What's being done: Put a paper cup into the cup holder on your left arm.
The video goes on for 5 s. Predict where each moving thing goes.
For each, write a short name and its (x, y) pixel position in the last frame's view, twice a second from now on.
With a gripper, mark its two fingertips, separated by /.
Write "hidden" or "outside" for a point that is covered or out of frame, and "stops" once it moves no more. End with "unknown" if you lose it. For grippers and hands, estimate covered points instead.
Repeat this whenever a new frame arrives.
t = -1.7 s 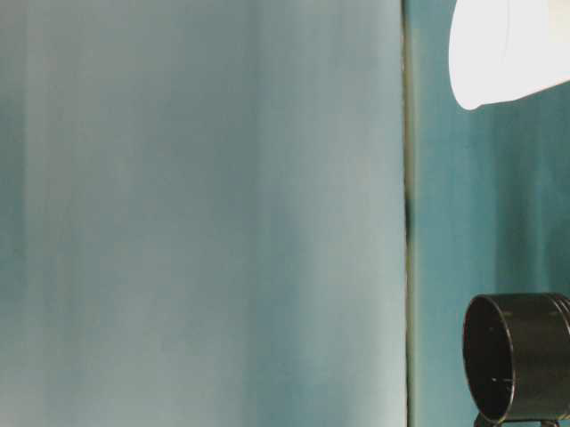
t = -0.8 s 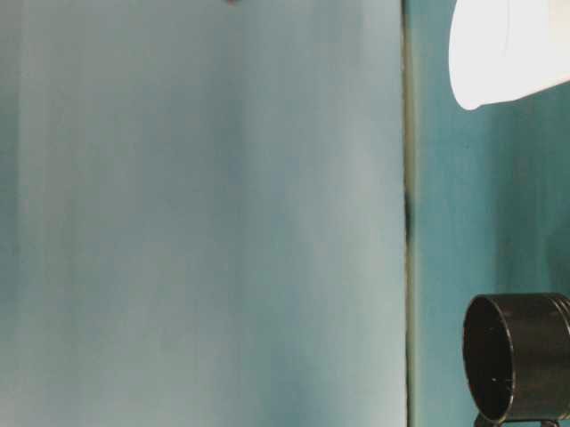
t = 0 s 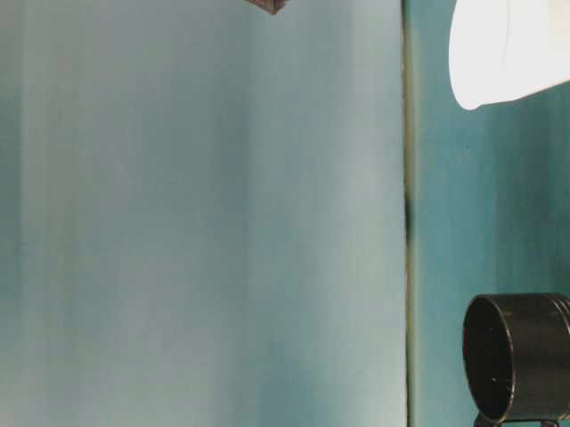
black mug-shaped cup holder: (527, 361) (527, 361) (527, 361) (527, 361) (527, 361) (524, 360) (514, 349) (471, 291) (457, 220) (479, 211) (500, 202)
left gripper: outside outside outside (518, 425)/(483, 421) (543, 425)/(511, 419) (554, 425)/(543, 423) (543, 418)/(533, 413) (494, 365)/(487, 357) (481, 298)/(473, 291) (506, 292)/(498, 284) (531, 285)/(523, 278)

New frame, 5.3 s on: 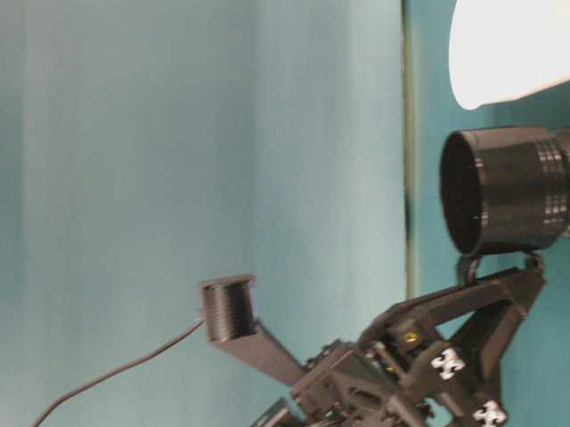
black mug-shaped cup holder: (512, 195) (526, 197) (525, 197) (527, 196) stops
left gripper: (543, 278)/(535, 270) (566, 280)/(557, 274) (566, 280)/(556, 274) (568, 283)/(550, 276) (568, 285)/(538, 279) (568, 282)/(527, 278) (528, 336)/(483, 324) (502, 388)/(462, 370) (500, 403)/(461, 382) (503, 410)/(463, 387) (506, 417)/(465, 393)
right gripper: outside outside outside outside outside outside outside (436, 20)/(410, 31) (455, 22)/(435, 31) (478, 26)/(465, 30) (502, 29)/(495, 29)

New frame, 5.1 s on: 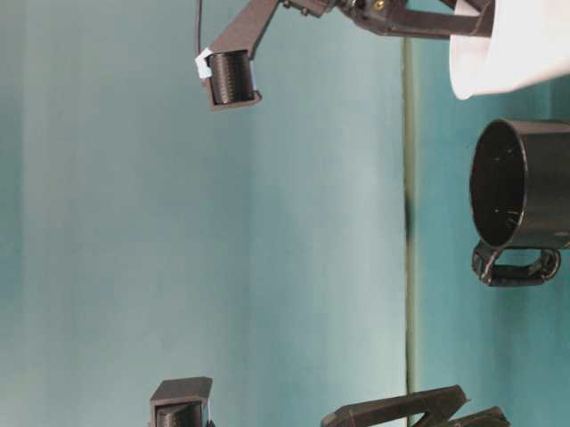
white paper cup: (519, 36) (492, 36) (455, 66) (413, 117) (371, 167) (438, 176) (461, 163) (467, 165) (470, 170) (473, 178) (484, 185)
right gripper: (506, 29)/(501, 29) (479, 38)/(474, 37) (439, 70)/(434, 68) (389, 118)/(386, 114) (341, 166)/(339, 160) (418, 177)/(414, 172) (451, 164)/(446, 158) (459, 166)/(454, 160) (464, 172)/(458, 166) (465, 181)/(457, 171) (467, 189)/(449, 158)

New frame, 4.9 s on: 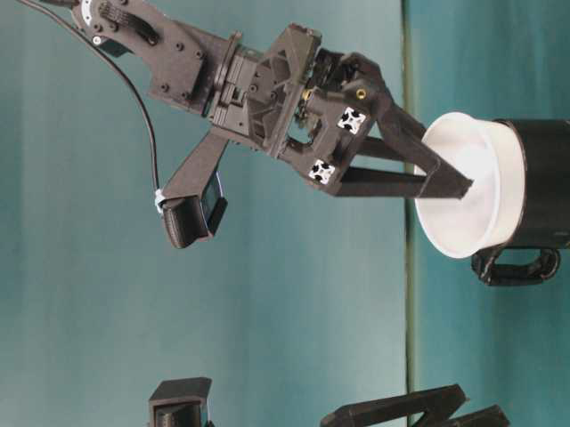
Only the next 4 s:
right gripper: (468, 189)/(450, 158) (461, 191)/(444, 155) (440, 187)/(426, 153) (412, 173)/(403, 142) (409, 137)/(400, 113) (416, 88)/(405, 78) stops

